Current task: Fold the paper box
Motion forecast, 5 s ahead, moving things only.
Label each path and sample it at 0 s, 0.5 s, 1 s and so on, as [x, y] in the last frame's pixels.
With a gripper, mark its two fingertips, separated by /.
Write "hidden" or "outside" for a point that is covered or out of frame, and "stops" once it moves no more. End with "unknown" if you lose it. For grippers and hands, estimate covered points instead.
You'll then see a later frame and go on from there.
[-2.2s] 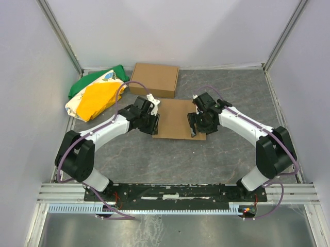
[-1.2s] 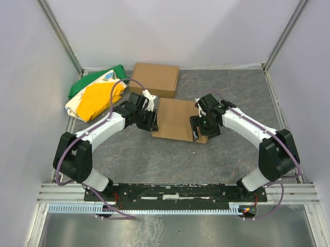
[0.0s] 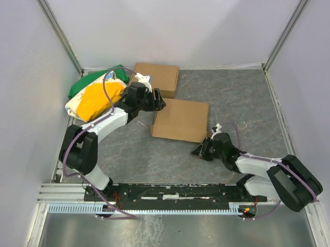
brown cardboard box: [181, 120] [182, 118] [183, 118] [183, 118] [183, 118] [183, 118] [181, 116] [180, 114] [180, 113] stops
robot's left gripper: [155, 105]/[166, 105] [158, 106]/[168, 106] [160, 111]/[170, 111] [156, 110]/[166, 110] [143, 117]/[156, 116] [139, 127]/[150, 124] [140, 127]/[150, 123] [141, 126]/[152, 122] [144, 126]/[155, 123] [147, 123]/[157, 120] [150, 122]/[160, 120]
robot's right gripper: [192, 153]/[194, 155] [203, 139]/[205, 142] [205, 139]/[207, 142] [200, 132]/[208, 141] [202, 121]/[218, 126] [204, 135]/[213, 144] [200, 128]/[205, 137] [203, 127]/[205, 130] [203, 126]/[205, 129] [202, 122]/[204, 125] [201, 121]/[203, 124]

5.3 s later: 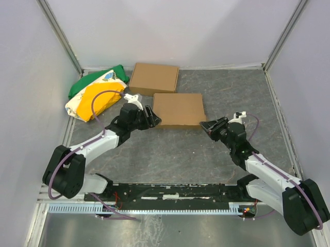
robot's left gripper: [151, 122]/[161, 120] [152, 124]/[161, 122] [152, 124]/[161, 123] [153, 125]/[162, 124] [153, 125]/[162, 124] [154, 126]/[163, 124] [154, 125]/[163, 123] [154, 126]/[163, 125] [153, 130]/[163, 129] [141, 117]/[154, 116] [155, 99]/[165, 97]
robot's right gripper: [201, 122]/[203, 125] [199, 126]/[201, 129] [202, 113]/[214, 119] [198, 123]/[213, 127] [195, 122]/[210, 124] [193, 122]/[206, 124] [196, 125]/[207, 127] [197, 127]/[206, 128] [196, 127]/[209, 129] [199, 114]/[212, 115] [192, 106]/[197, 107]

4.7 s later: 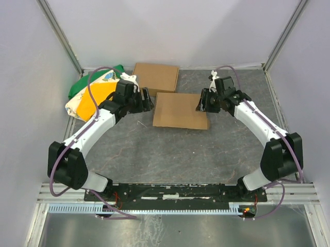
brown cardboard box: [181, 112] [181, 113] [181, 114] [181, 114] [181, 114] [182, 115] [183, 117] [184, 118] [183, 120] stops
robot's left gripper: [141, 108]/[154, 107] [155, 110]/[165, 108] [152, 116]/[163, 114] [146, 118]/[156, 115] [148, 117]/[158, 114] [156, 123]/[165, 121] [158, 126]/[167, 123] [158, 128]/[167, 126] [156, 131]/[166, 129] [152, 129]/[164, 127] [150, 141]/[162, 140]
robot's right gripper: [197, 109]/[204, 110] [192, 108]/[197, 109] [191, 110]/[198, 112] [196, 113]/[209, 116] [198, 123]/[211, 126] [195, 125]/[207, 128] [198, 131]/[209, 133] [200, 130]/[210, 132] stops

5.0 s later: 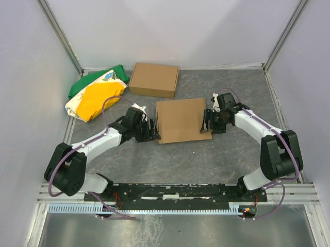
robot's left gripper: [149, 140]/[160, 138] [152, 138]/[164, 137] [155, 136]/[167, 135] [159, 137]/[169, 137] [160, 136]/[170, 136] [160, 138]/[170, 138] [160, 140]/[170, 139] [161, 140]/[171, 140] [159, 139]/[170, 139] [159, 140]/[169, 139] [157, 141]/[167, 141]

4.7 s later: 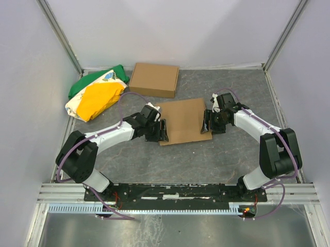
brown cardboard box: [183, 121] [183, 120] [183, 119] [183, 118] [183, 118] [182, 117] [182, 116] [182, 115] [182, 115] [183, 114] [185, 112]
robot's left gripper: [158, 141]/[168, 141] [156, 141]/[167, 141] [157, 140]/[167, 140] [155, 123]/[164, 123] [168, 108]/[176, 109] [165, 106]/[173, 107] [165, 106]/[173, 107] [167, 105]/[174, 106] [167, 105]/[174, 106] [167, 105]/[175, 106] [170, 104]/[176, 105]
robot's right gripper: [201, 132]/[212, 134] [203, 133]/[212, 135] [207, 135]/[213, 136] [212, 135]/[212, 135] [188, 142]/[188, 142] [171, 141]/[171, 141] [162, 136]/[162, 136] [161, 129]/[162, 129] [204, 128]/[204, 128] [206, 134]/[206, 134] [199, 124]/[199, 124]

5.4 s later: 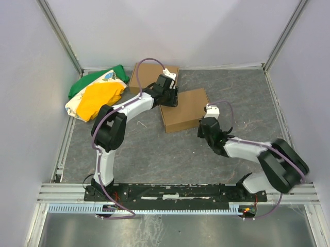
brown cardboard box: [186, 111] [182, 113] [182, 113] [182, 113] [181, 114] [178, 113] [172, 95] [158, 70] [154, 76] stops
robot's left gripper: [169, 104]/[178, 105] [155, 106]/[171, 108] [140, 123]/[154, 122] [148, 125]/[160, 121] [154, 122]/[167, 118] [155, 123]/[167, 119] [148, 102]/[162, 99] [134, 67]/[147, 62] [122, 74]/[135, 66] [105, 82]/[120, 75] [111, 113]/[126, 110]
robot's right gripper: [200, 126]/[201, 126] [210, 124]/[215, 124] [204, 115]/[222, 115] [199, 104]/[213, 108] [195, 105]/[207, 109] [192, 111]/[203, 113] [188, 100]/[200, 101] [171, 73]/[183, 75] [173, 77]/[187, 79] [202, 96]/[219, 99] [219, 124]/[238, 128]

